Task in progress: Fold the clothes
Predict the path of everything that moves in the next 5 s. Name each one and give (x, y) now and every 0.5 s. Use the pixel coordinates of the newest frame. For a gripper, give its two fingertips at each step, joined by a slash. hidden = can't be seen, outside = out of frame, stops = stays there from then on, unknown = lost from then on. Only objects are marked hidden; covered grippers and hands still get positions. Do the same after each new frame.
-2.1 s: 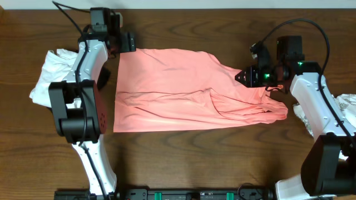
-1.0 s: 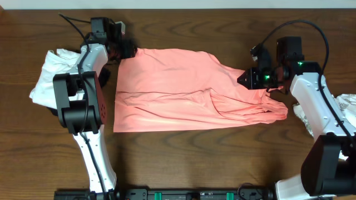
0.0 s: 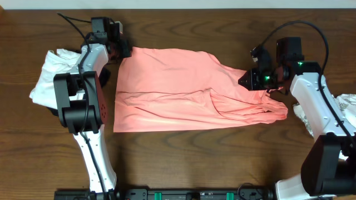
robot's left gripper: (122, 50)/(131, 48) (122, 51)/(131, 49) (127, 53)/(128, 53) (126, 56)/(127, 55) (122, 53)/(123, 52) (110, 46)/(124, 44) (122, 56)/(133, 53) (131, 55)/(135, 54) (130, 59)/(132, 59) (131, 67)/(132, 66) (130, 61)/(130, 60)

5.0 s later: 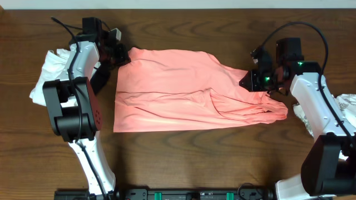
robot's left gripper: (130, 61)/(130, 60) (128, 65)/(128, 65) (130, 85)/(130, 84) (130, 90)/(131, 89) (129, 90)/(129, 90) (129, 90)/(129, 89) (129, 90)/(129, 89) (129, 89)/(129, 89) (128, 86)/(130, 86) (129, 75)/(141, 71) (132, 76)/(144, 73)
robot's right gripper: (240, 83)/(242, 83) (240, 83)/(242, 83) (240, 82)/(243, 82) (224, 65)/(231, 66) (213, 46)/(220, 46) (208, 57)/(216, 58) (202, 60)/(209, 60) (205, 63)/(206, 63) (216, 61)/(216, 61) (212, 62)/(212, 62) (210, 65)/(210, 65)

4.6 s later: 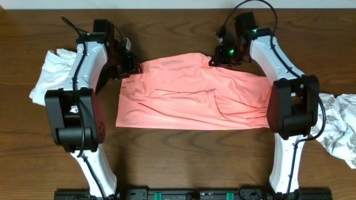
salmon pink t-shirt: (193, 96) (193, 96) (193, 96) (194, 96) (194, 97) (196, 100) (197, 102) stops
robot's left gripper: (130, 75)/(142, 72) (133, 76)/(144, 73) (134, 74)/(145, 71) (144, 76)/(145, 76) (140, 80)/(141, 80) (135, 84)/(136, 84) (124, 91)/(125, 91) stops
robot's right gripper: (210, 64)/(210, 64) (210, 65)/(210, 65) (210, 65)/(210, 65) (211, 65)/(211, 65) (213, 68)/(213, 68) (222, 75)/(222, 75) (227, 85)/(230, 85) (229, 84)/(233, 84) (226, 74)/(232, 74) (223, 85)/(227, 85) (229, 100)/(231, 100)

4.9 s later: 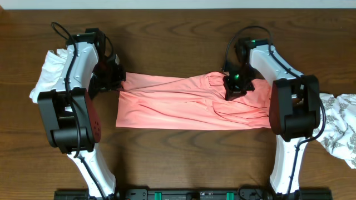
robot's left gripper: (123, 91)/(123, 91) (123, 92)/(123, 91) (116, 102)/(119, 101) (116, 101)/(117, 101) (143, 78)/(143, 78) (144, 106)/(147, 106) (144, 109)/(148, 109) (135, 105)/(139, 104) stops
robot's right gripper: (227, 100)/(229, 100) (233, 98)/(237, 98) (233, 98)/(237, 98) (233, 98)/(237, 97) (234, 98)/(237, 97) (239, 96)/(242, 96) (249, 92)/(253, 93) (284, 84)/(290, 86) (283, 110)/(288, 114) (277, 119)/(285, 126) (264, 105)/(271, 113)

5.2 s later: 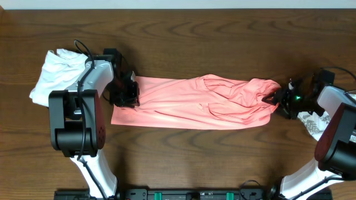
salmon pink t-shirt: (195, 103) (194, 103) (194, 102) (194, 100) (197, 99) (200, 97) (200, 97) (201, 97) (204, 98) stops
robot's left gripper: (135, 106)/(139, 105) (135, 106)/(139, 106) (135, 107)/(139, 106) (134, 107)/(140, 105) (133, 107)/(150, 102) (133, 108)/(153, 101) (133, 108)/(154, 101) (133, 108)/(154, 101) (127, 91)/(149, 87) stops
robot's right gripper: (263, 99)/(270, 108) (260, 94)/(267, 102) (264, 98)/(264, 98) (271, 94)/(271, 94) (280, 94)/(280, 94) (286, 96)/(286, 96) (289, 98)/(289, 98) (288, 99)/(288, 99) (291, 98)/(291, 98) (286, 87)/(289, 90) (278, 82)/(288, 91)

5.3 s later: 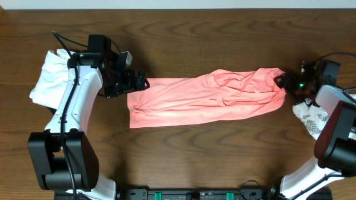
salmon pink t-shirt: (205, 98) (205, 98) (205, 97) (201, 98) (191, 100) (186, 101) stops
robot's left gripper: (126, 90)/(149, 86) (126, 91)/(149, 87) (126, 91)/(149, 87) (126, 91)/(149, 87) (126, 91)/(149, 87) (126, 91)/(149, 87) (126, 91)/(149, 87) (126, 91)/(149, 87) (126, 92)/(149, 87) (126, 93)/(149, 88) (139, 88)/(161, 87)
robot's right gripper: (275, 79)/(285, 88) (277, 83)/(277, 83) (284, 72)/(284, 72) (254, 71)/(254, 71) (217, 80)/(217, 80) (197, 87)/(197, 87) (176, 97)/(176, 97) (176, 106)/(176, 106) (171, 109)/(176, 105) (171, 94)/(180, 88) (217, 83)/(217, 83)

